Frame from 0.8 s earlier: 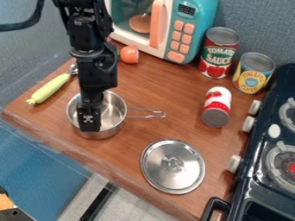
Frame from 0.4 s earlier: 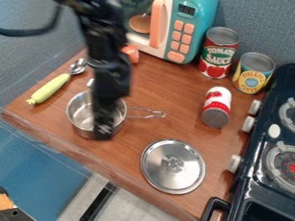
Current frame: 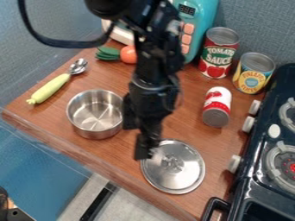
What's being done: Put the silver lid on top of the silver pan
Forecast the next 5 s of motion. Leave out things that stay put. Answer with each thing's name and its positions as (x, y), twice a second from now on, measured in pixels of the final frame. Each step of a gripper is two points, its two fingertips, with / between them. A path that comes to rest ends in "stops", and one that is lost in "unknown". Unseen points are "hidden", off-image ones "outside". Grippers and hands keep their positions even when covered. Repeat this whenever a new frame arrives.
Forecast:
silver lid: (173, 167) (173, 167) (173, 167) (169, 168) (166, 163) (166, 147) (146, 132) (122, 117) (100, 108) (98, 107) (96, 108)
black robot gripper: (144, 159)/(143, 148) (175, 166)/(167, 155) (180, 173)/(169, 162) (171, 173)/(164, 165) (166, 167)/(161, 160) (166, 151)/(162, 144) (148, 135)/(144, 129) (126, 119)/(122, 113) (105, 110)/(101, 104) (103, 108)/(99, 102) (100, 112)/(96, 105)

